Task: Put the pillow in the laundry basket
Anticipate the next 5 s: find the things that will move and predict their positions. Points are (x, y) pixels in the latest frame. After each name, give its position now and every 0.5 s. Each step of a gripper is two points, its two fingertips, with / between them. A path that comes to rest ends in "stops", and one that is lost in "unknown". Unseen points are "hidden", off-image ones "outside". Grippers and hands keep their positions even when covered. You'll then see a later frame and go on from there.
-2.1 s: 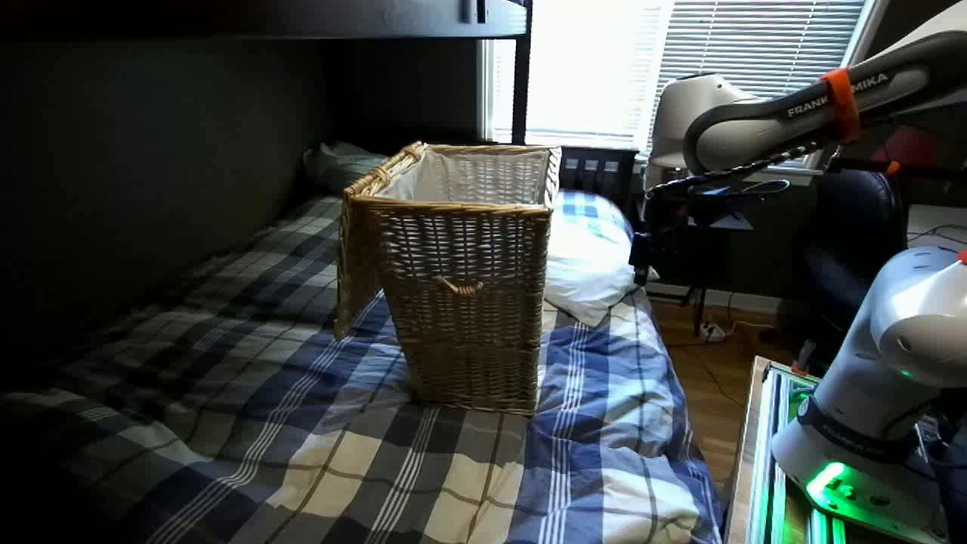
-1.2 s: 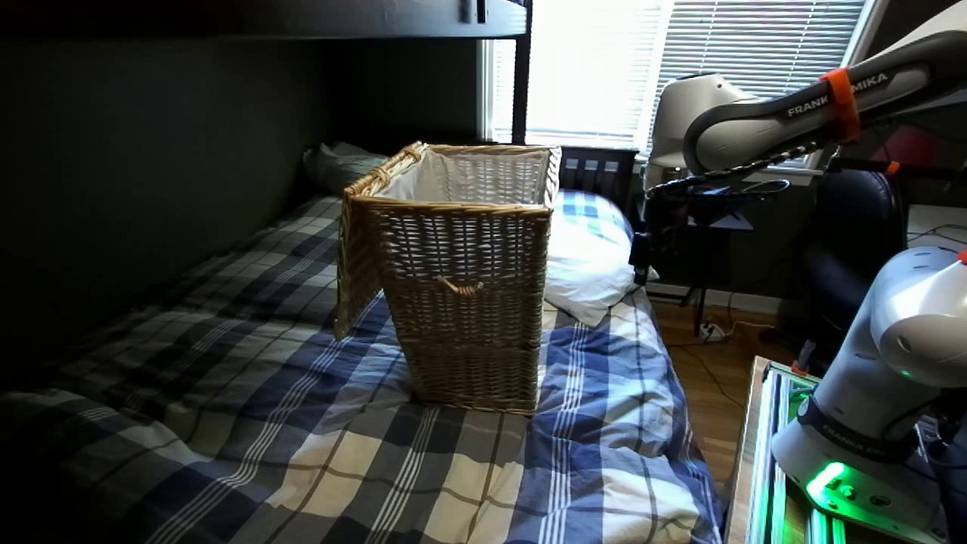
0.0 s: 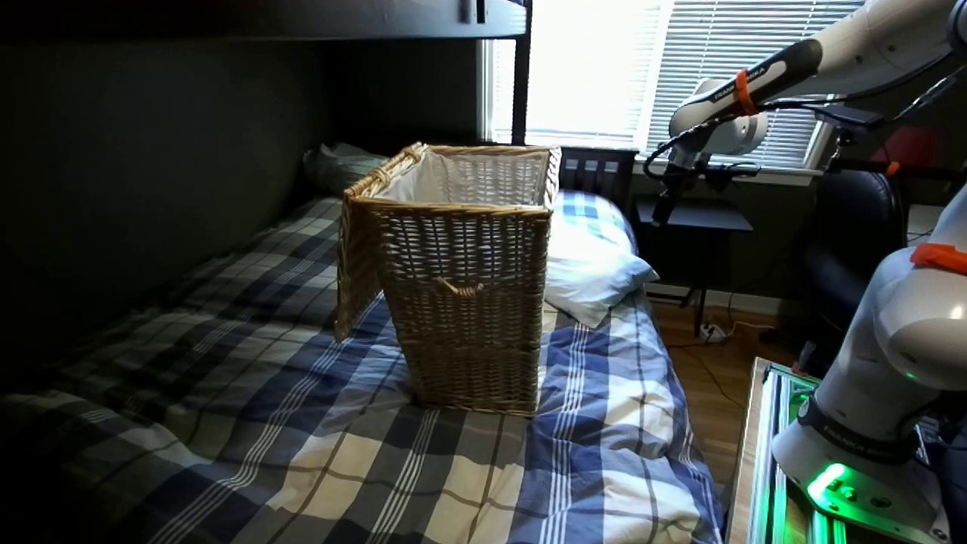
gripper: (662, 223)/(653, 233) (654, 215)/(648, 222) (652, 214)/(645, 218) (640, 220)/(635, 220) (629, 235)/(623, 236) (637, 238)/(630, 239) (637, 240)/(629, 241) (636, 242)/(628, 243) (633, 250)/(625, 253) (628, 259)/(619, 263) (620, 271)/(614, 272)

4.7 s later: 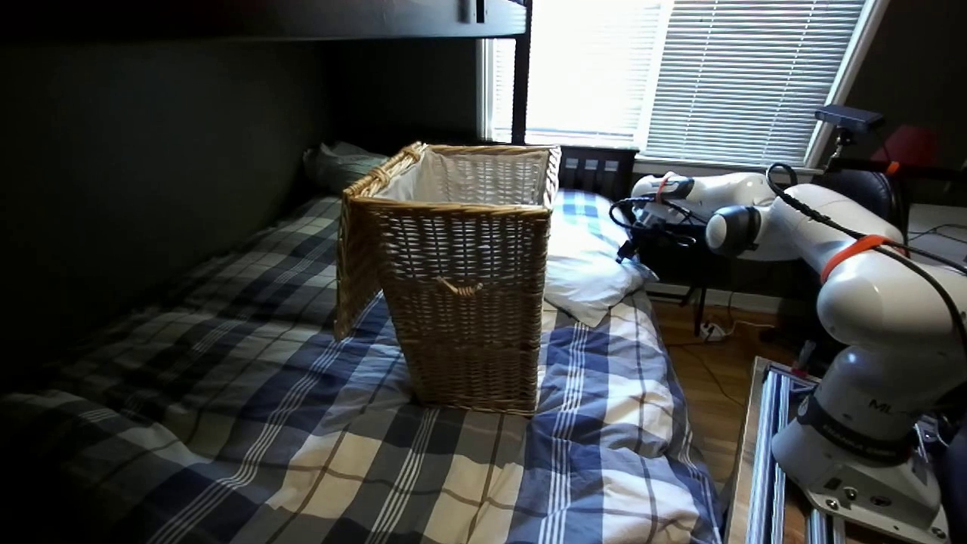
white pillow: (565, 267) (562, 269) (559, 269) (555, 257) (554, 228) (563, 192) (580, 157) (591, 122) (603, 93) (614, 84) (615, 83)
gripper: (625, 264)/(617, 268) (619, 271)/(614, 271) (618, 266)/(616, 265) (615, 236)/(614, 234) (610, 166)/(610, 164) (609, 114)/(610, 112) (610, 77)/(612, 74) (623, 35)/(626, 31) outside outside outside

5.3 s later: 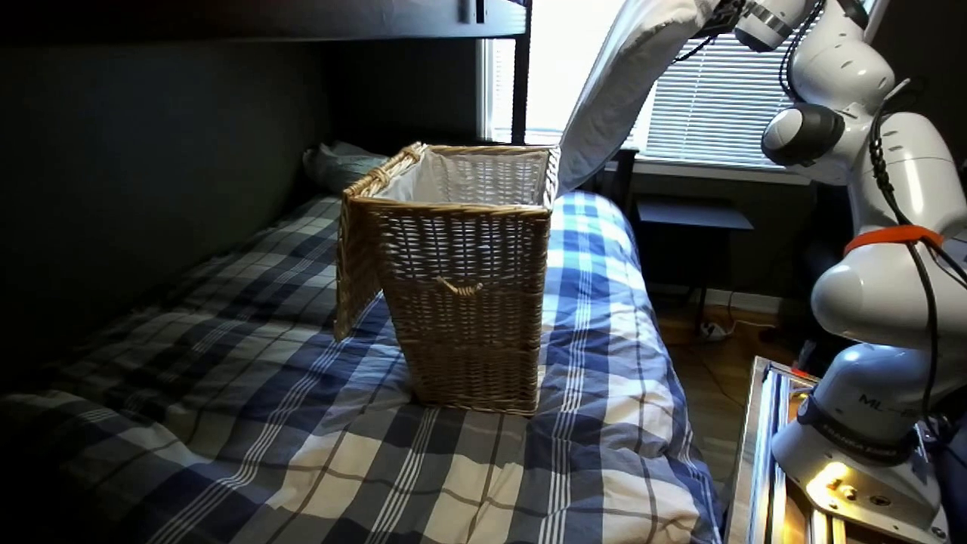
white pillow: (616, 83) (624, 50) (619, 29) (633, 23) (625, 28) (606, 38) (595, 47) (592, 55) (589, 63) (584, 75) (577, 88)

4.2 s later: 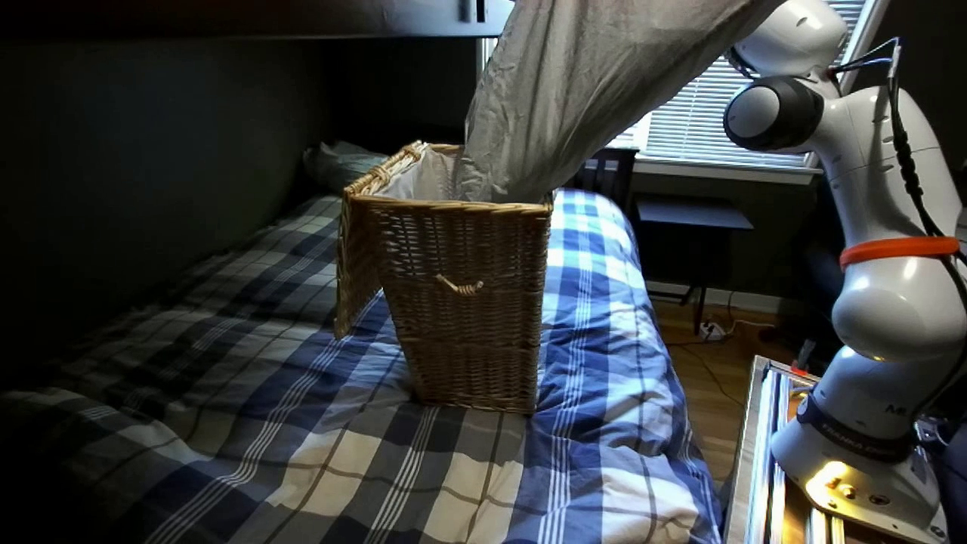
white pillow: (588, 66) (581, 80) (574, 94) (564, 118) (548, 163) (539, 193) stops
gripper: outside outside outside outside outside outside outside (631, 6)/outside (638, 25)/(682, 7) (626, 38)/(669, 18) (591, 89)/(627, 63)

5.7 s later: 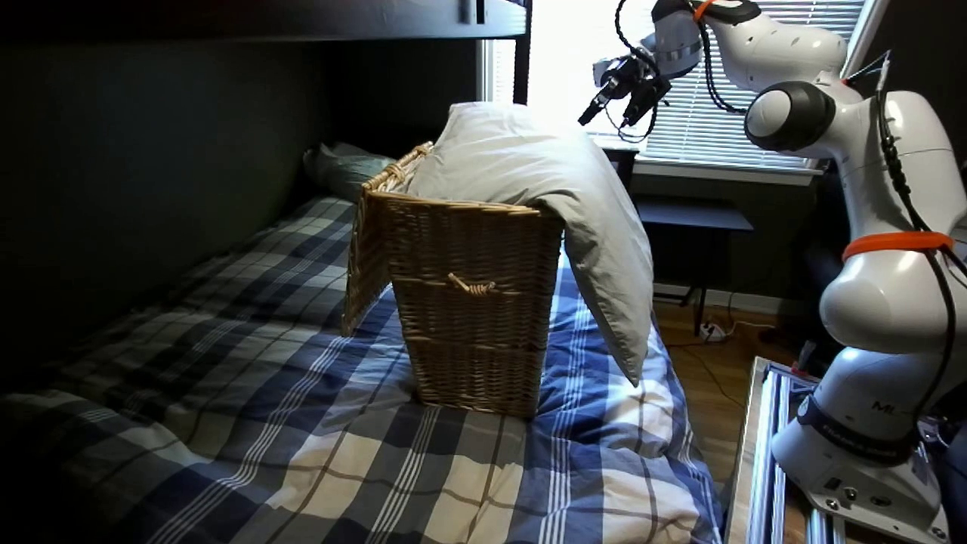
white pillow: (542, 193) (310, 191) (542, 193) (544, 193) (582, 180) (555, 199) (542, 214) (543, 215) (547, 208) stops
wicker laundry basket: (464, 277) (223, 277) (464, 277) (461, 278) (462, 277) (454, 282) (454, 284) (461, 282) stops
gripper: (581, 125)/(602, 98) (578, 138)/(593, 115) (568, 160)/(581, 137) (572, 146)/(583, 131) (605, 104)/(609, 100) (585, 116)/(589, 113) (579, 146)/(584, 144) (585, 149)/(590, 147) (577, 126)/(604, 118) (608, 86)/(640, 76) (612, 39)/(639, 33)

